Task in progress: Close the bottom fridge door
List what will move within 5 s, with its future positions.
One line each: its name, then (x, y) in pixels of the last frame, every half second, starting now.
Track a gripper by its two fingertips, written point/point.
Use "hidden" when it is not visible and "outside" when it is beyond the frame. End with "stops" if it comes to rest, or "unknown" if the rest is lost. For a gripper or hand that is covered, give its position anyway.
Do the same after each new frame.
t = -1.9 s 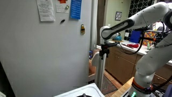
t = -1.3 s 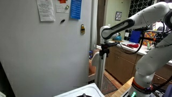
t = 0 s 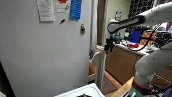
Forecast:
gripper: (111, 52)/(107, 54) (111, 50)/(108, 52) (112, 45)/(111, 48) (112, 44)/(111, 46) (112, 43)/(112, 46) (110, 42)/(113, 45) (108, 42)/(111, 45) (107, 42)/(111, 45) (105, 43)/(110, 45) (104, 46)/(109, 48) (103, 48)/(108, 50)

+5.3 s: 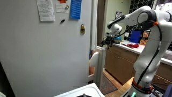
white bottom fridge door: (97, 69) (95, 69) (94, 69) (93, 68) (93, 68) (93, 68) (93, 68) stops
gripper: (102, 48)/(108, 50) (99, 48)/(105, 50) (97, 47)/(103, 49) (98, 46)/(104, 48) (98, 46)/(103, 49) (95, 49)/(101, 51) (93, 51)/(99, 52) (91, 51)/(97, 54) (90, 51)/(96, 54) (95, 49)/(101, 51) (101, 45)/(106, 45)

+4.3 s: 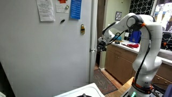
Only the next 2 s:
gripper: (93, 50)/(99, 52) (99, 46)/(105, 47) (104, 44)/(109, 44) (108, 44)/(112, 44) (109, 43)/(114, 43)

